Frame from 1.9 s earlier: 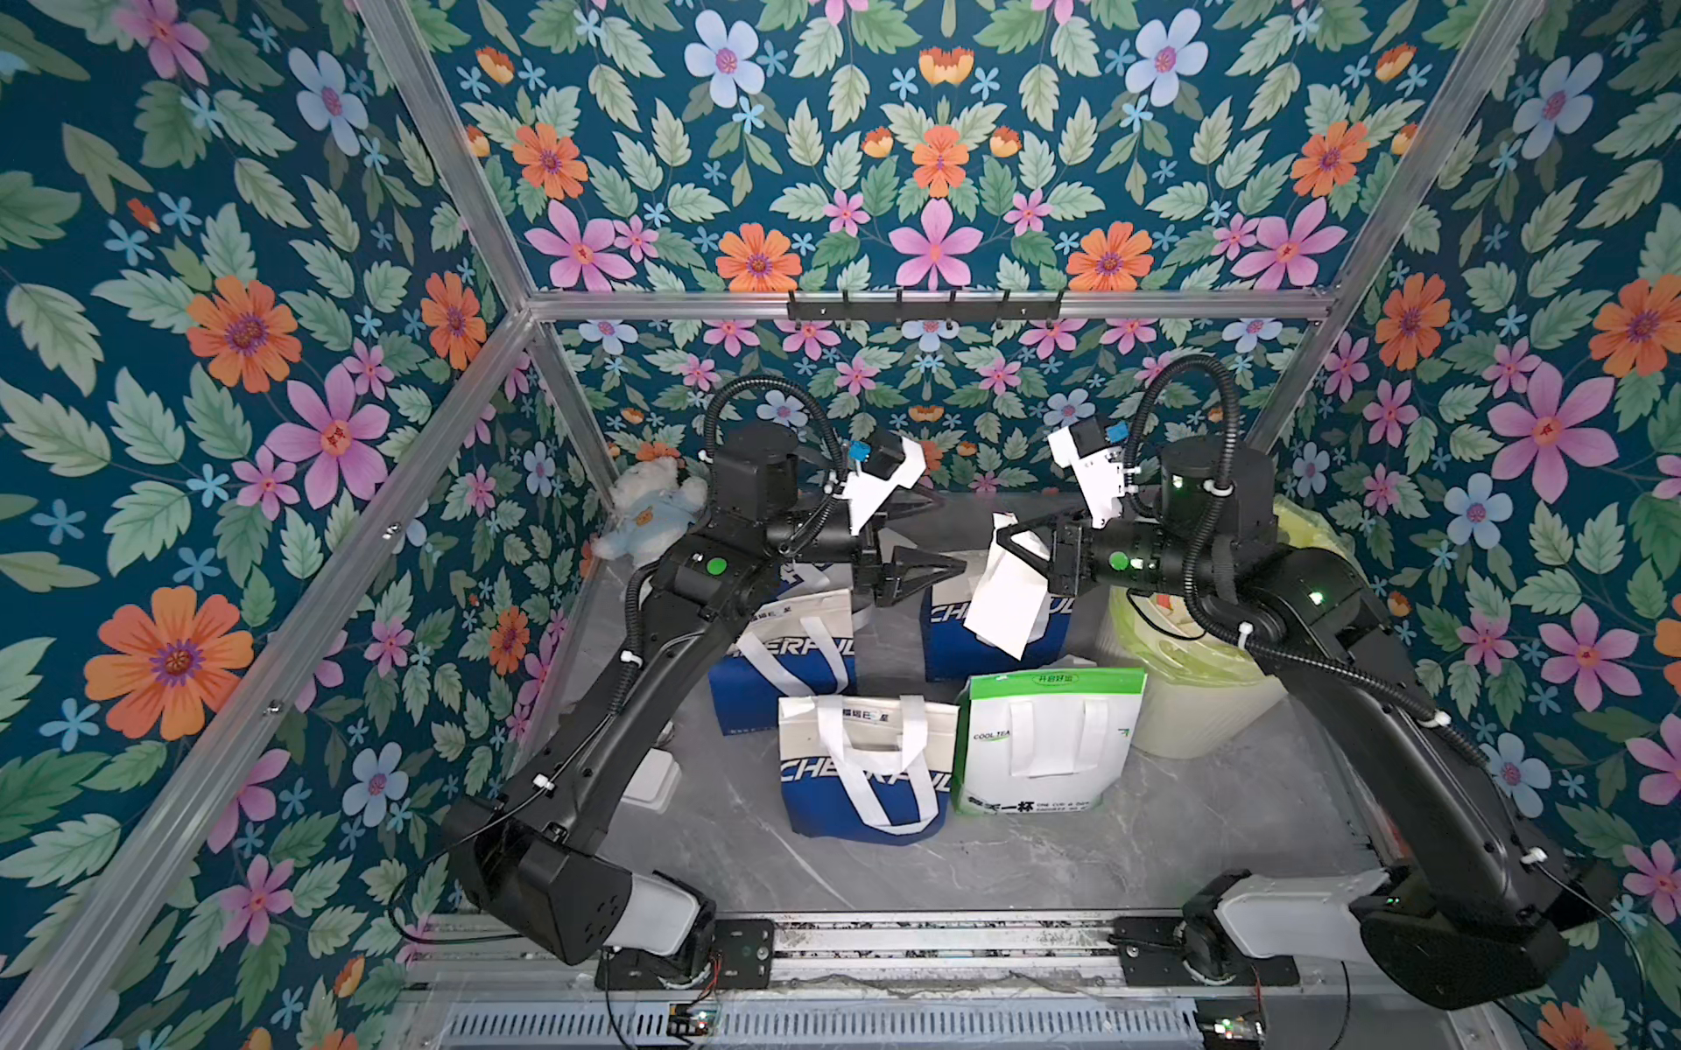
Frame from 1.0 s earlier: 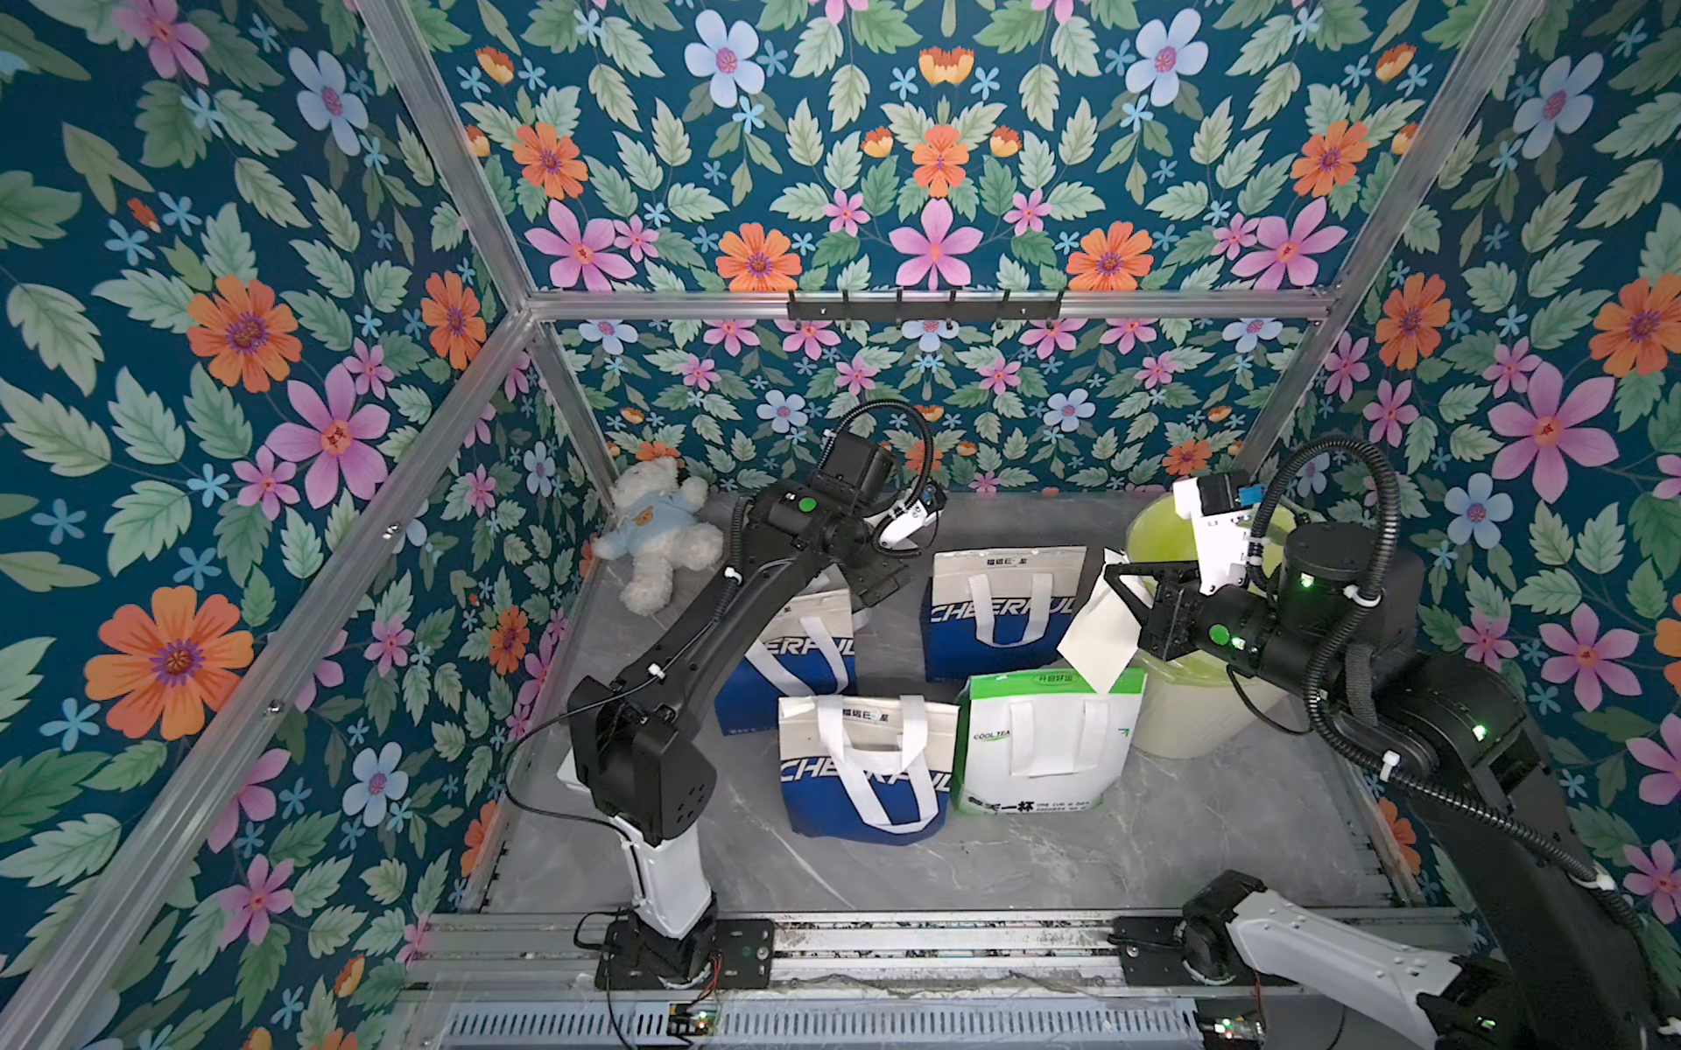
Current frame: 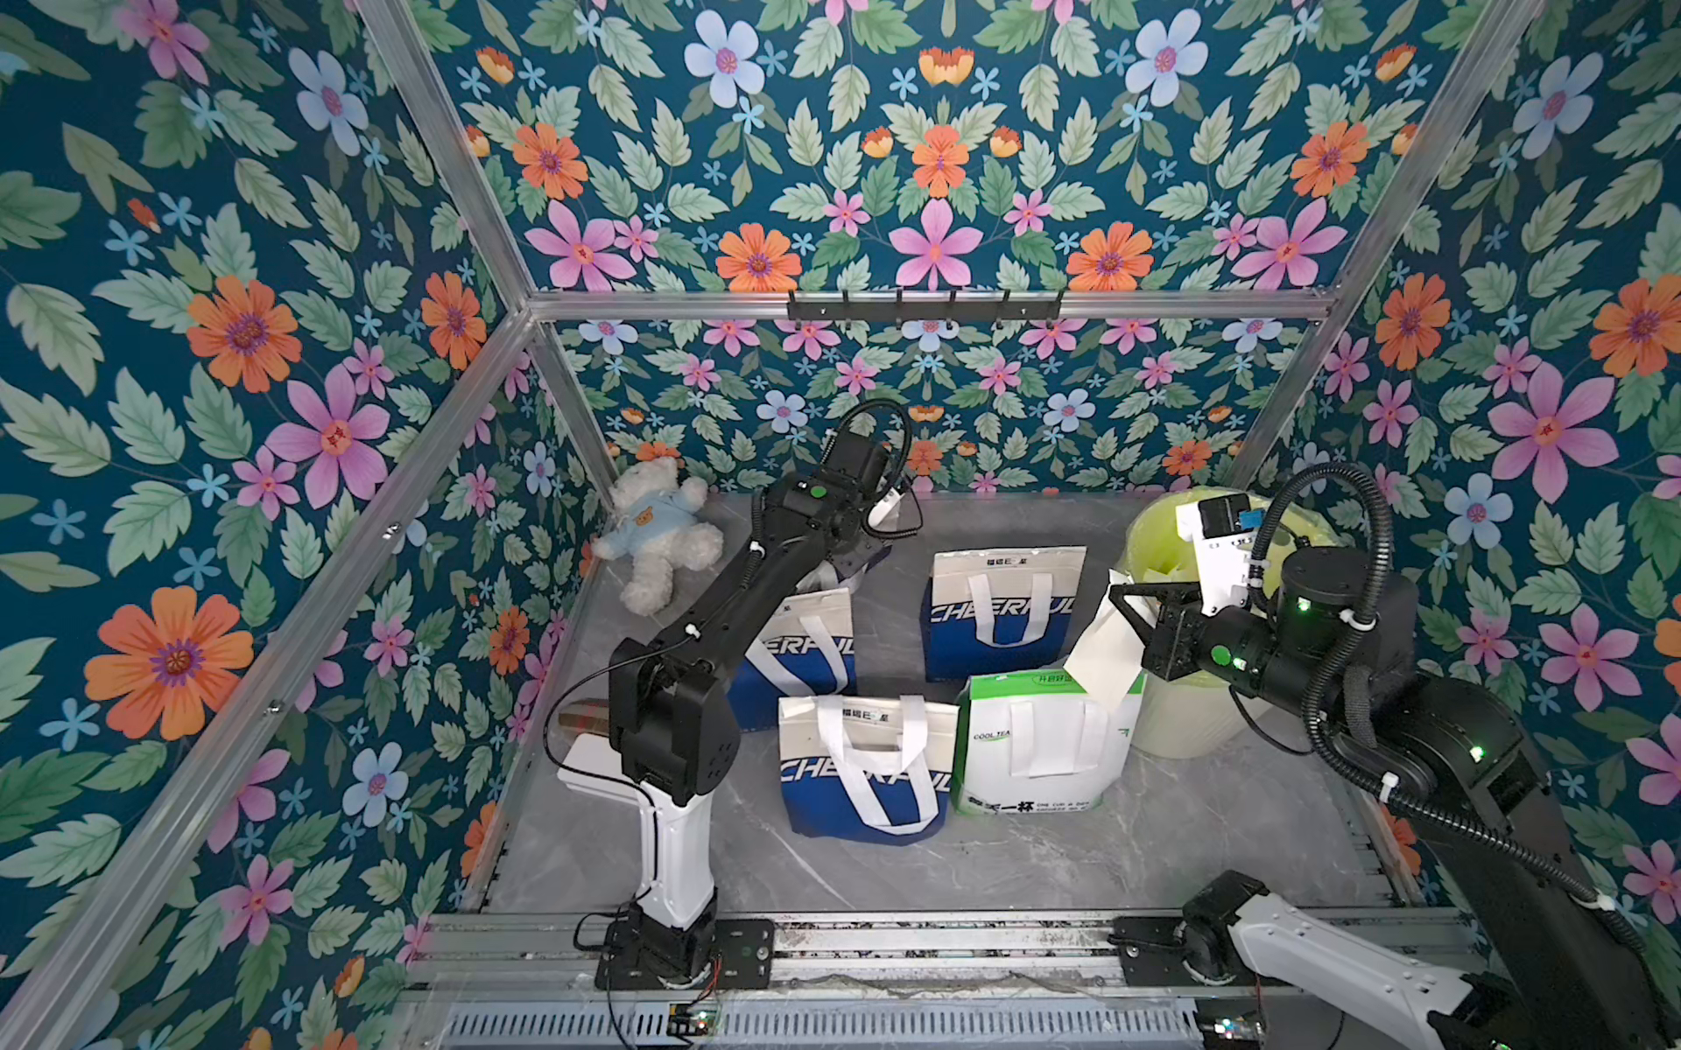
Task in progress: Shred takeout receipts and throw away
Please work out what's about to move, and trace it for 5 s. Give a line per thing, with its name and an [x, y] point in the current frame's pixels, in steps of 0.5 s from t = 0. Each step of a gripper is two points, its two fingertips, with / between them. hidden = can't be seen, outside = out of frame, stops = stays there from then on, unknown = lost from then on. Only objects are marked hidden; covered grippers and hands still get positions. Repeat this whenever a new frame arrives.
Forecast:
white paper receipt: [1108, 648] [1104, 660] [1098, 678] [1096, 680] [1087, 677] [1073, 664] [1059, 651] [1049, 644] stops
robot's left gripper: [846, 542]/[846, 543] [830, 524]/[830, 525] [817, 523]/[833, 537] [804, 470]/[856, 516] [907, 477]/[939, 530] [1008, 557]/[1018, 614] [1028, 582]/[1027, 625] [1032, 597]/[1027, 641] [1056, 639]/[1055, 645] stops
robot's right gripper: [1112, 591]/[1114, 591] [1109, 603]/[1111, 602] [1100, 621]/[1101, 621] [1100, 623]/[1101, 623] [1074, 622]/[1075, 621] [1051, 597]/[1052, 596] [1045, 590]/[1046, 590] [1044, 585]/[1045, 585] [1039, 586]/[1040, 585] [1045, 610]/[1067, 587] [1060, 633]/[1071, 615]

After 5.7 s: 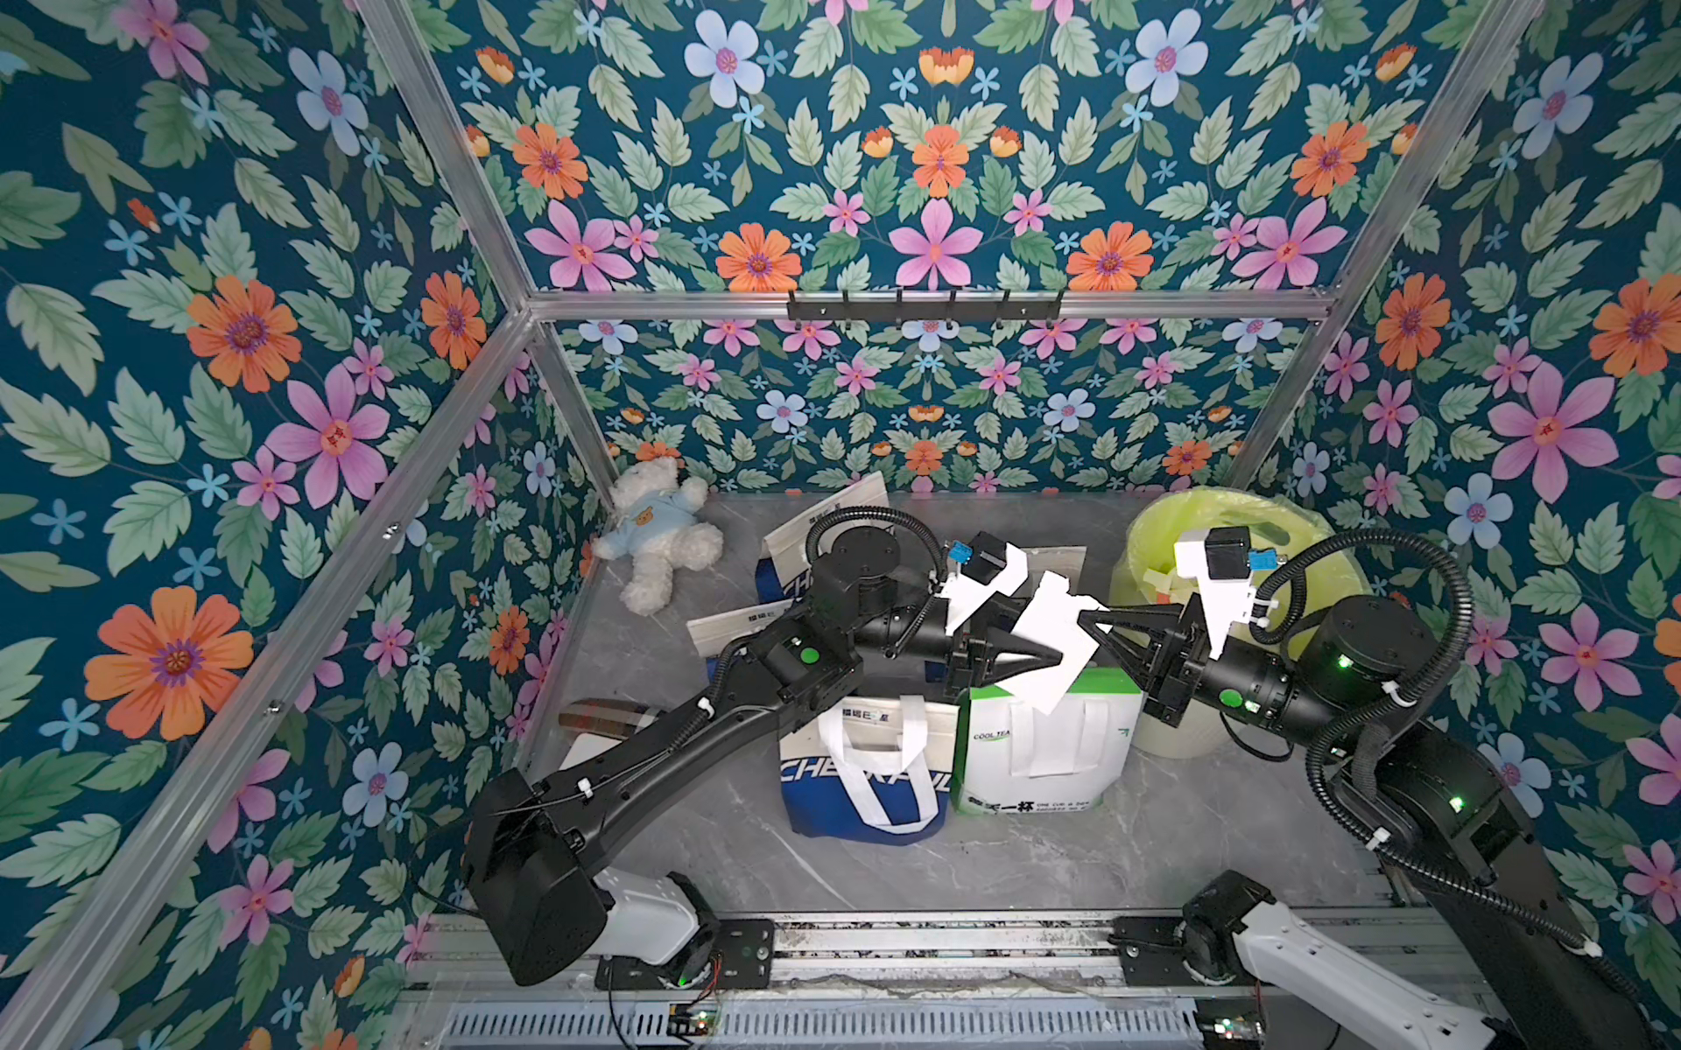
white paper receipt: [1048, 646] [1048, 660] [1047, 671] [1045, 667] [1043, 657] [1043, 650] [1043, 643] [1039, 637] [1018, 630] [1021, 623] [1052, 618]
robot's left gripper: [1060, 637]/[1062, 657] [1072, 609]/[1073, 638] [1074, 622]/[1074, 639] [1074, 626]/[1074, 628] [1075, 622]/[1075, 623] [1076, 624]/[1076, 625] [1057, 620]/[1057, 621] [1028, 599]/[1028, 599] [992, 590]/[992, 591] [1021, 581]/[1021, 581] [1040, 562]/[1040, 562]
robot's right gripper: [1079, 615]/[1080, 614] [1083, 626]/[1084, 625] [1081, 629]/[1082, 627] [1077, 629]/[1079, 627] [1087, 629]/[1092, 622] [1079, 620]/[1080, 619] [1077, 601]/[1078, 600] [1111, 591]/[1112, 591] [1295, 549]/[1296, 550] [1222, 552]/[1268, 583] [1173, 546]/[1189, 547]

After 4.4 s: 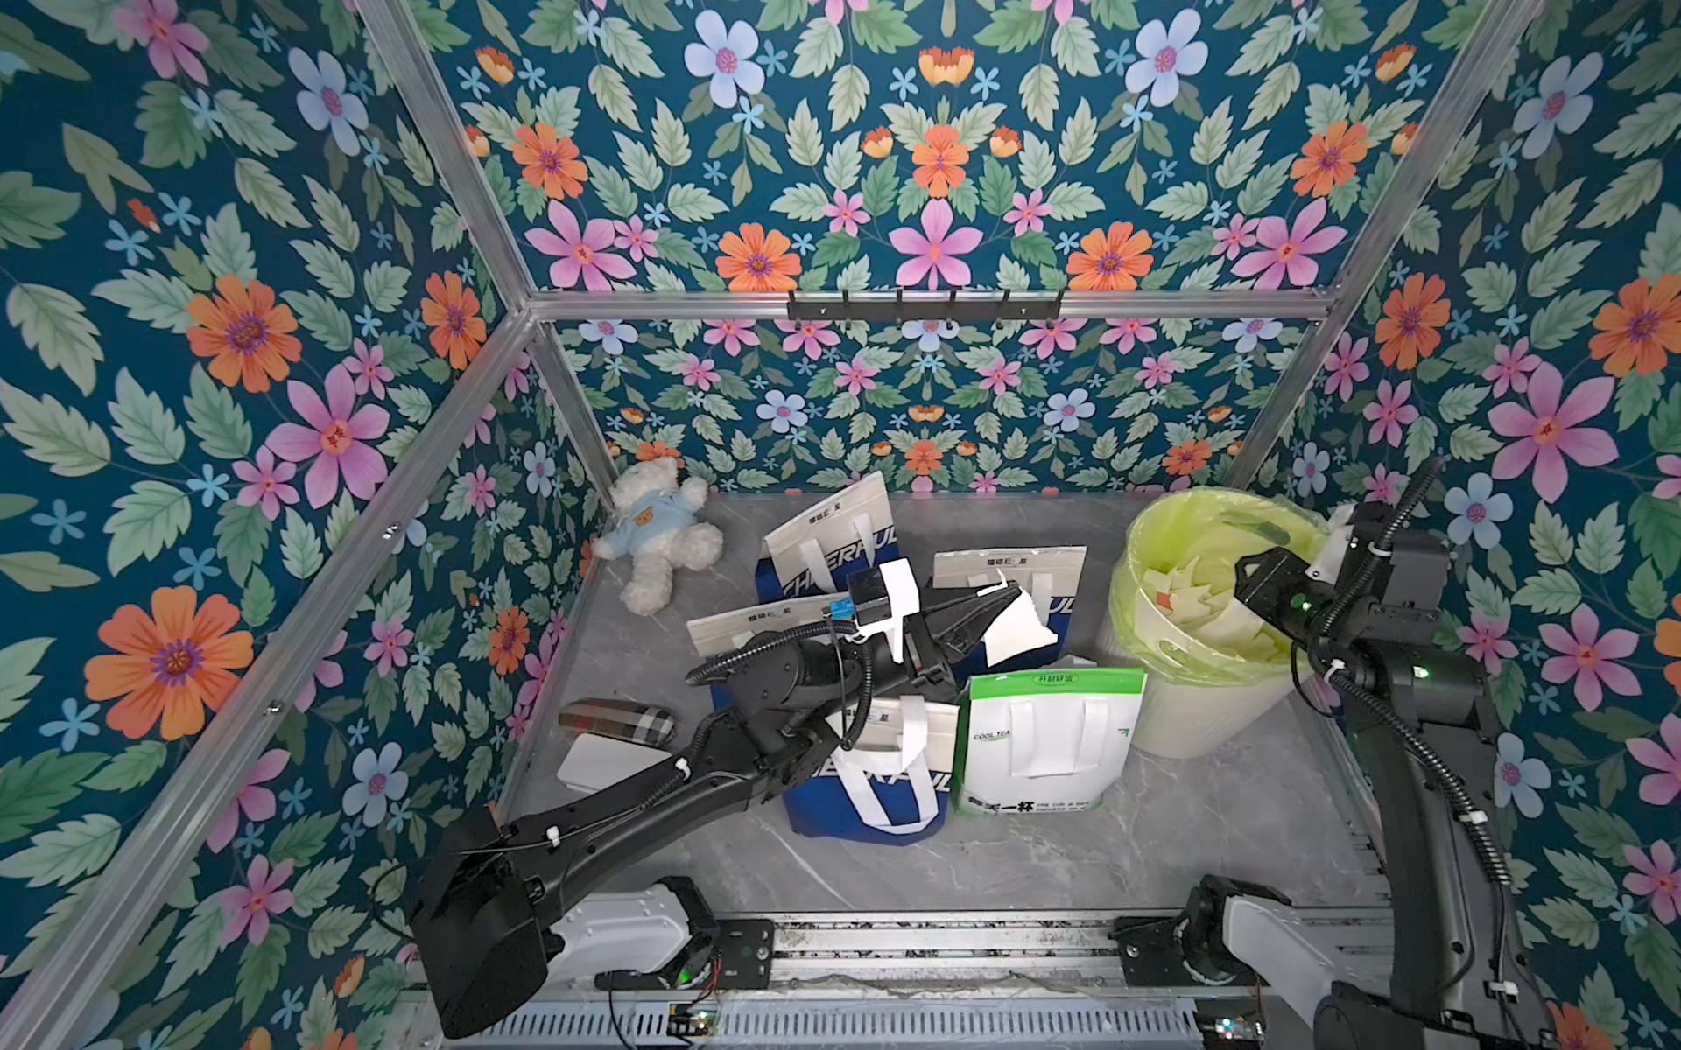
white paper receipt: [1017, 625] [1044, 619] [1070, 618] [1072, 619] [1080, 614] [1077, 675] [1066, 724] stops
robot's left gripper: [1015, 584]/[1016, 585] [1034, 565]/[1035, 565] [1055, 559]/[1055, 559] [1054, 557]/[1054, 557] [1033, 520]/[1076, 610] [1064, 589]/[1067, 672] [1082, 646]/[1073, 704] [1078, 674]/[1073, 708] [1065, 671]/[1063, 703] [1051, 695]/[1051, 697] [1051, 696]/[1051, 698]
robot's right gripper: [1244, 563]/[1273, 583] [1196, 546]/[1225, 554] [1113, 607]/[1107, 582] [1087, 627]/[1087, 625] [1104, 634]/[1104, 633] [1102, 690]/[1102, 689] [1079, 727]/[1080, 725] [1076, 720]/[1077, 718] [1078, 717]/[1079, 715] [1080, 714]/[1080, 712] [1076, 702]/[1080, 690]

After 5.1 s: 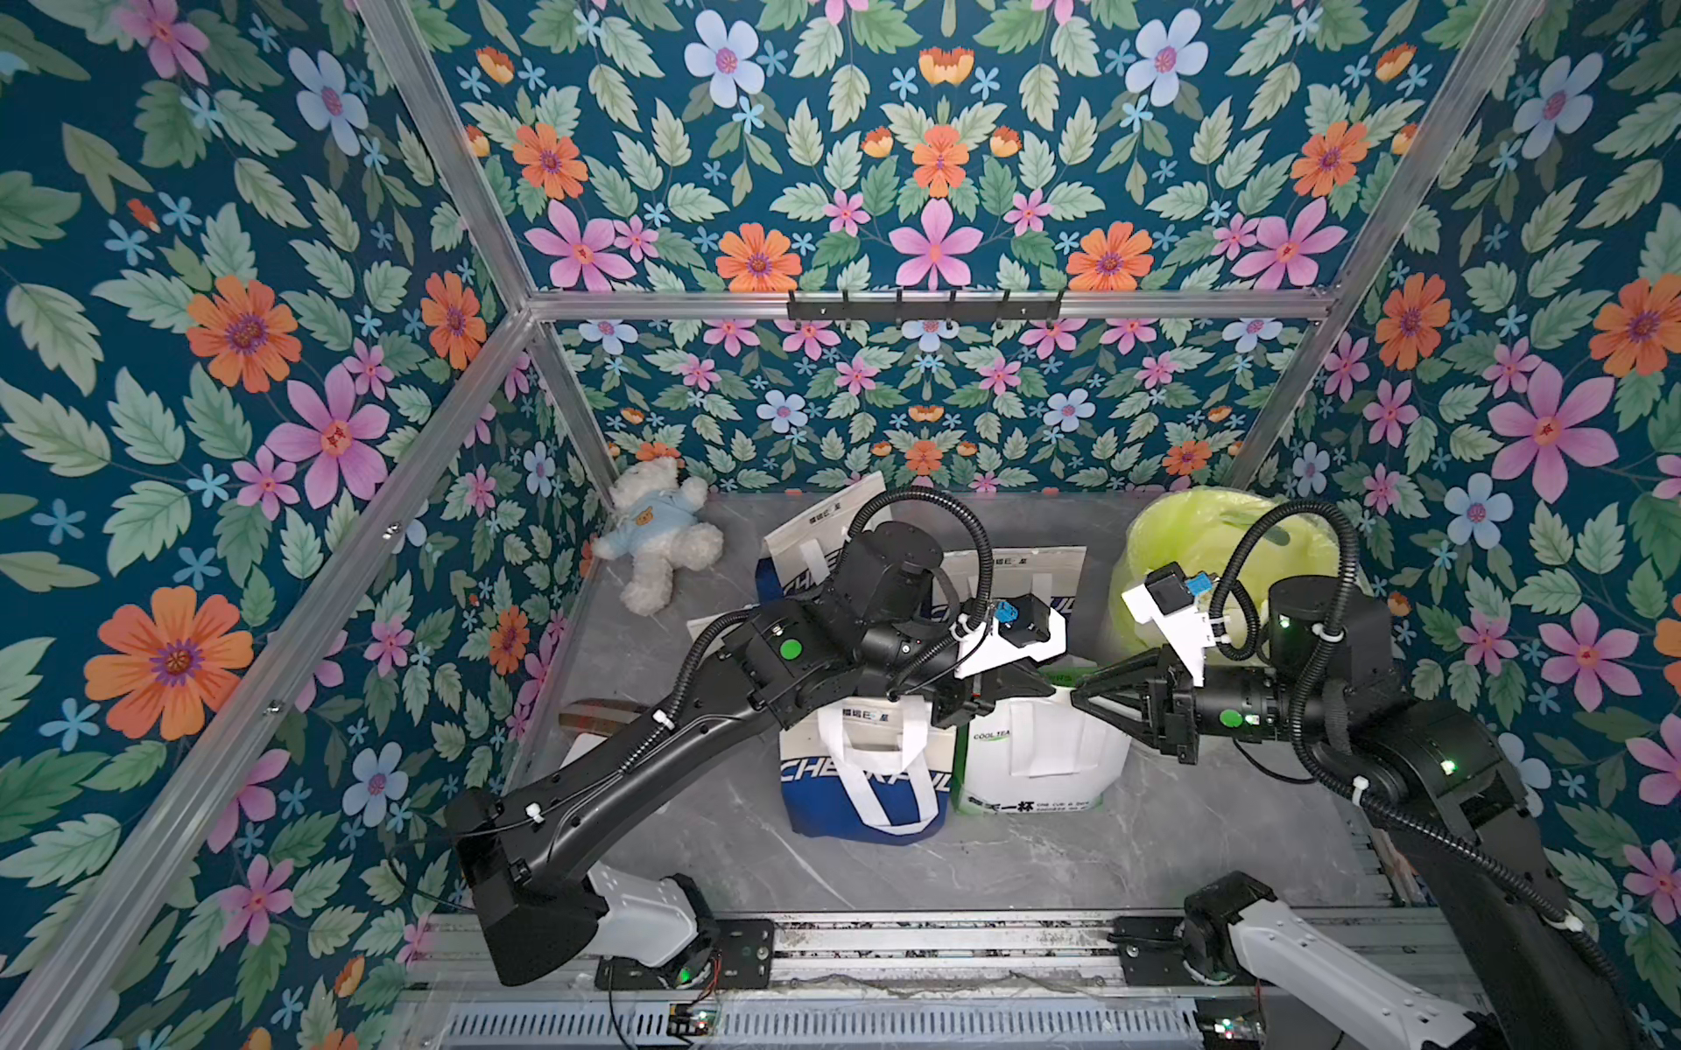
white paper receipt: [1059, 722] [1059, 722] [1080, 708] [1085, 689] [1117, 646] [1161, 577] [1204, 589] [1228, 601] [1225, 614] [1216, 604] [1196, 558]
bin with yellow-green liner: [1219, 622] [1219, 622] [1219, 622] [1219, 622] [1219, 622] [1219, 622] [1219, 622] [1219, 622] [1219, 622] [1214, 605] [1203, 562]
robot's left gripper: [1055, 693]/[1055, 694] [1063, 692]/[1063, 693] [1064, 691]/[1064, 691] [1070, 686]/[1071, 687] [1071, 663]/[1071, 663] [1139, 578]/[1139, 578] [1205, 529]/[1205, 529] [1208, 535]/[1254, 607] [1160, 462]/[1222, 541] [779, 507]/[878, 547] [647, 564]/[732, 557]
robot's right gripper: [1072, 697]/[1076, 687] [1070, 691]/[1074, 681] [1069, 683]/[1069, 682] [1073, 653]/[1074, 653] [1154, 589]/[1155, 590] [1215, 589]/[1230, 594] [1248, 564]/[1334, 597] [1309, 578]/[1392, 610] [1233, 601]/[1293, 619] [1174, 728]/[1223, 754] [1171, 653]/[1221, 694]

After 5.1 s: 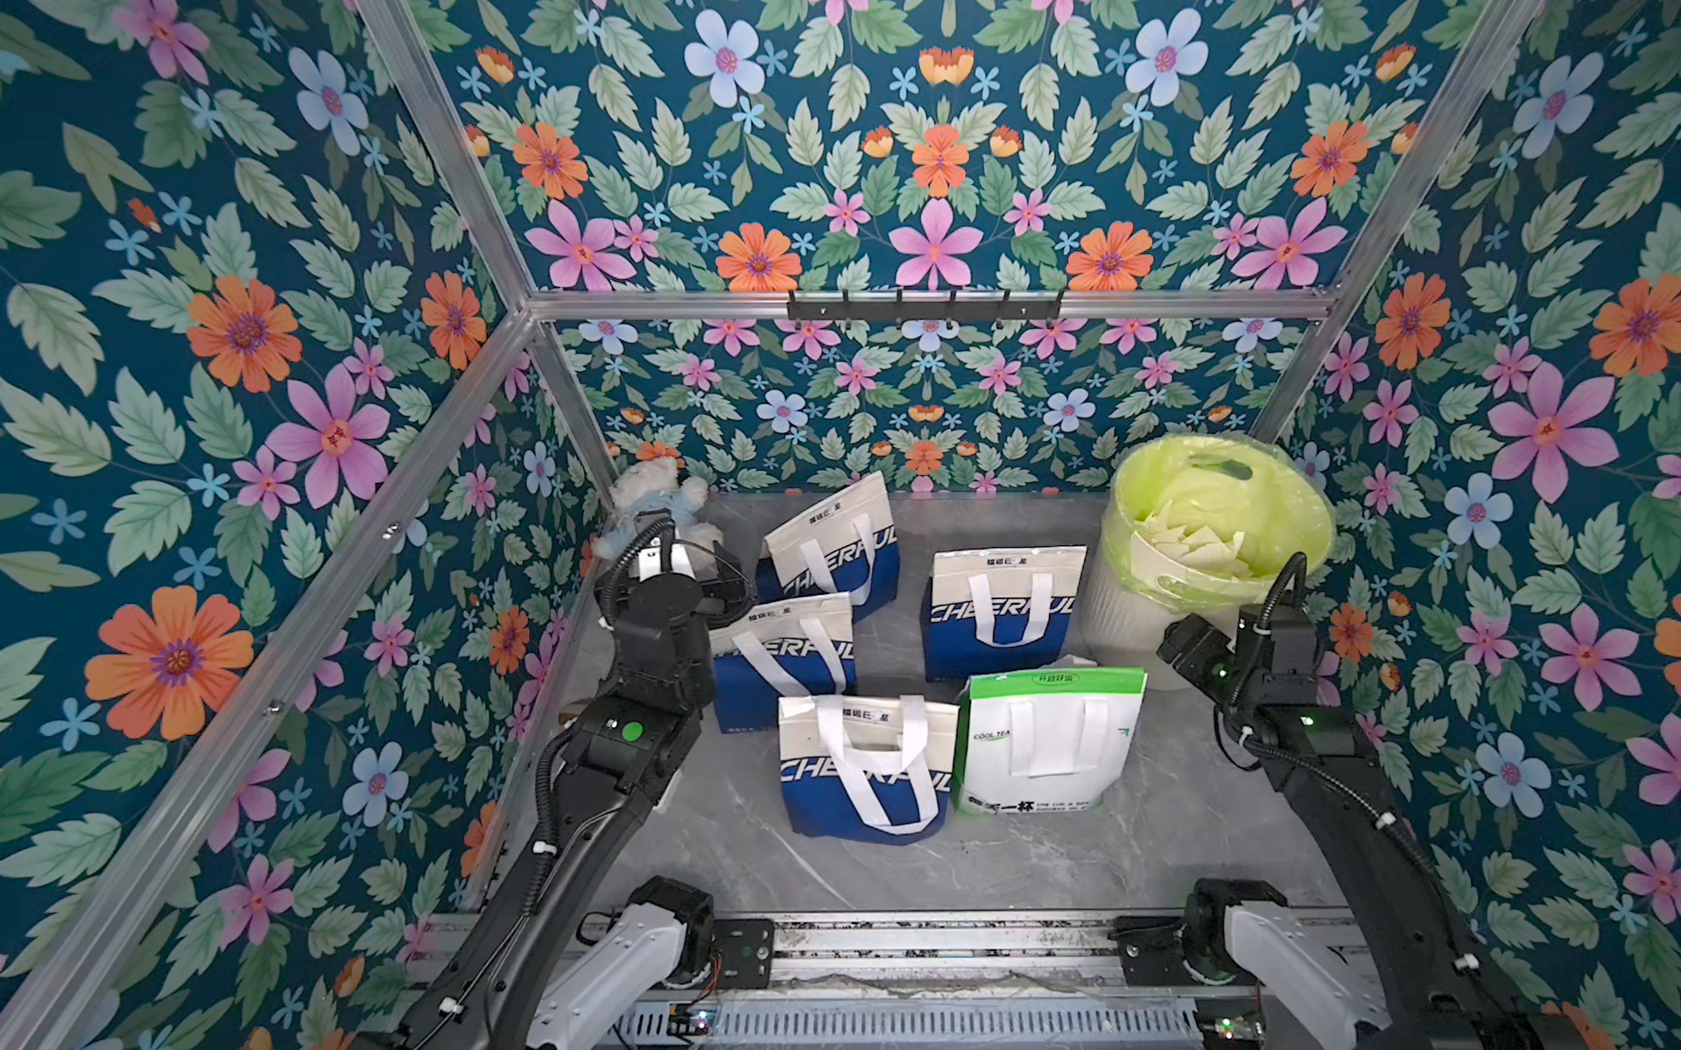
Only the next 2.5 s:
blue and white tote bag: [777, 661] [777, 661] [777, 661] [780, 660] [790, 656] [812, 652]
robot's left gripper: [632, 560]/[717, 548] [490, 620]/[570, 577] [598, 679]/[666, 652] [624, 685]/[691, 668] [641, 654]/[707, 646] [671, 639]/[734, 636]
robot's right gripper: [1169, 631]/[1220, 670] [1165, 584]/[1228, 606] [1144, 650]/[1207, 671] [1128, 659]/[1191, 671] [1127, 640]/[1191, 650] [1126, 640]/[1190, 650]

